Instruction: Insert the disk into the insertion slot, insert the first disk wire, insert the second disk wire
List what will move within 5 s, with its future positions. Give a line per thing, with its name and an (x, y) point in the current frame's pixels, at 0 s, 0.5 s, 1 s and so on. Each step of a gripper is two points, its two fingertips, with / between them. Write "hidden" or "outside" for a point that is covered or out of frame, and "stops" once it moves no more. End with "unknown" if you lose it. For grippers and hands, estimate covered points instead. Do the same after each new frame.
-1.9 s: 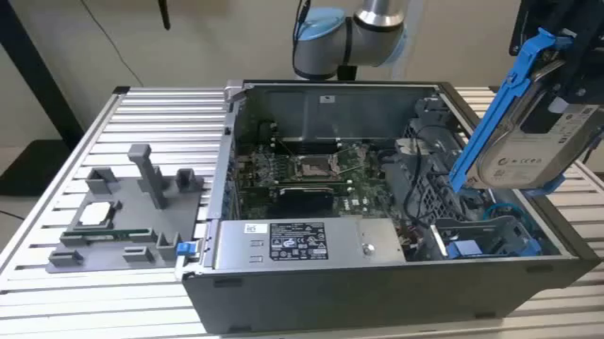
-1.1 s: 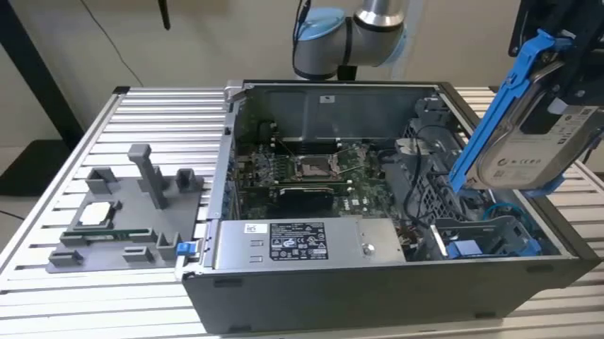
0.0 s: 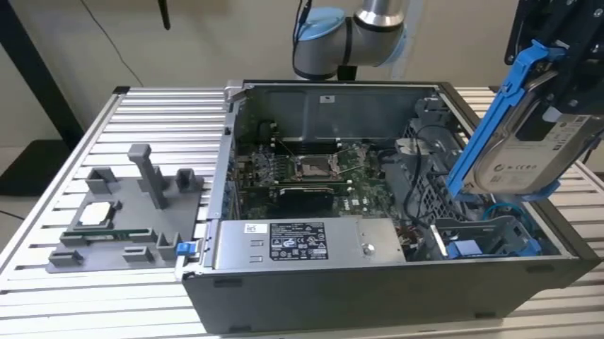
hard disk in blue caddy: (539, 128) (537, 132) (534, 135) (532, 138) (530, 140) (530, 141) (529, 142) (528, 143) (527, 144) (525, 145) (523, 148)
gripper: (519, 129)/(519, 129) (516, 132)/(516, 132) (515, 134)/(515, 134) (513, 136)/(513, 136) (511, 138)/(511, 138) (511, 139)/(511, 139) (511, 140)/(511, 140) (509, 141)/(509, 141) (509, 142)/(509, 142) (507, 144)/(507, 144) (505, 146)/(505, 146)

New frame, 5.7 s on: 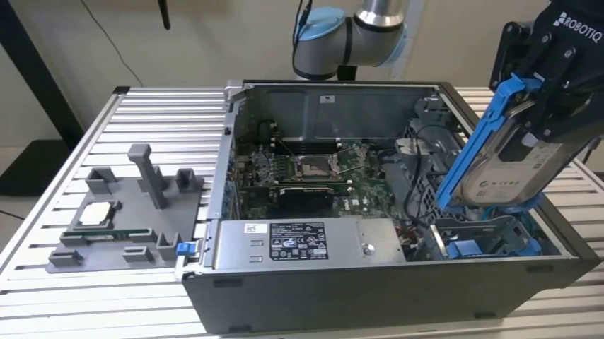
hard disk in blue caddy: (520, 151) (519, 151) (519, 152) (518, 153) (518, 154) (517, 155) (514, 159) (511, 163) (508, 167) (507, 170) (507, 175)
gripper: (502, 149)/(502, 149) (501, 150)/(501, 150) (501, 150)/(501, 150) (500, 151)/(500, 151) (500, 151)/(500, 151) (499, 153)/(499, 153) (496, 156)/(496, 156) (494, 160)/(494, 160) (492, 164)/(492, 164) (491, 167)/(491, 167) (490, 171)/(490, 171)

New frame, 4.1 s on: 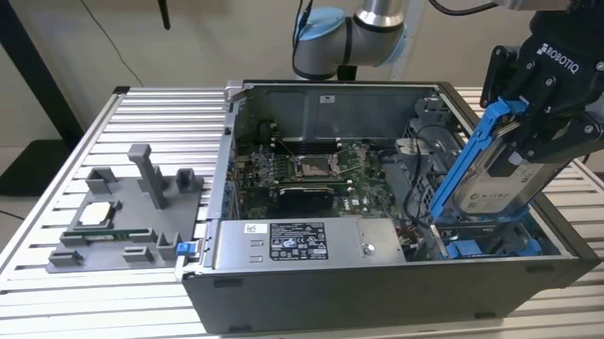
hard disk in blue caddy: (508, 168) (506, 171) (508, 176) (511, 182) (510, 186) (509, 189) (507, 192) (505, 196) (501, 200) (498, 204) (498, 204)
gripper: (491, 165)/(491, 165) (491, 167)/(491, 167) (491, 172)/(491, 172) (497, 178)/(497, 178) (497, 182)/(497, 182) (498, 185)/(498, 185) (497, 188)/(497, 188) (495, 192)/(495, 192) (491, 197)/(491, 197) (488, 202)/(488, 202) (487, 203)/(487, 203)

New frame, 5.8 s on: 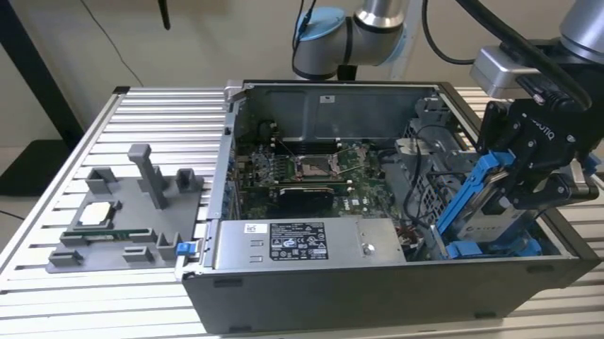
hard disk in blue caddy: (497, 205) (480, 234) (472, 247) stops
gripper: (487, 203)/(487, 203) (485, 197)/(491, 207) (475, 168)/(514, 227) (480, 161)/(520, 220) (483, 155)/(524, 214) (473, 148)/(510, 207) (469, 144)/(504, 202) (467, 144)/(502, 202) (464, 145)/(500, 201) (461, 144)/(497, 200) (459, 143)/(495, 199)

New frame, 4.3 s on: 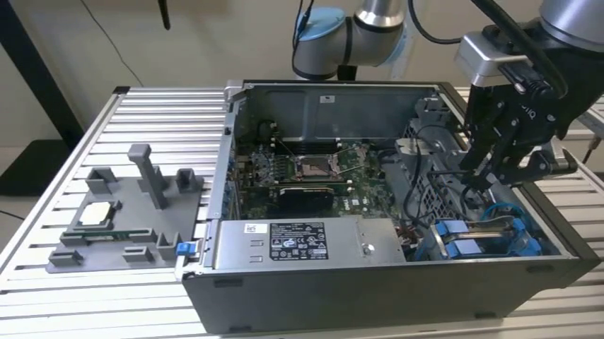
gripper: (462, 144)/(498, 201) (460, 144)/(496, 200) (458, 141)/(493, 197) (460, 140)/(497, 196) (460, 140)/(497, 196) (470, 173)/(470, 173) (470, 174)/(470, 174) (471, 174)/(471, 174) (472, 175)/(472, 175) (476, 176)/(476, 176) (481, 178)/(481, 178)

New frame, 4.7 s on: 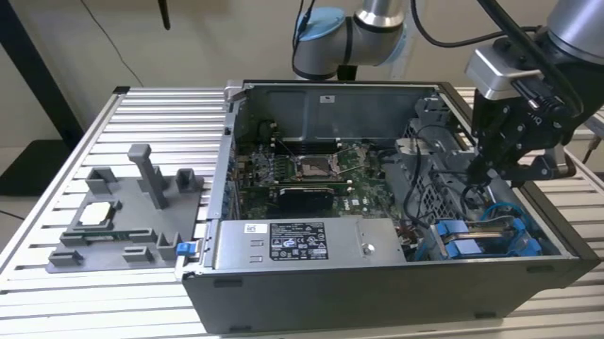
black disk cable: (452, 174) (455, 176) (457, 177) (460, 178) (461, 180) (463, 182) (464, 184) (465, 184) (467, 185) stops
gripper: (478, 177)/(478, 177) (483, 179)/(483, 179) (486, 183)/(486, 183) (490, 188)/(490, 188) (495, 194)/(495, 194) (498, 198)/(498, 198) (498, 199)/(498, 199) (497, 199)/(497, 199) (500, 203)/(500, 203) (503, 208)/(503, 208) (505, 210)/(505, 210)

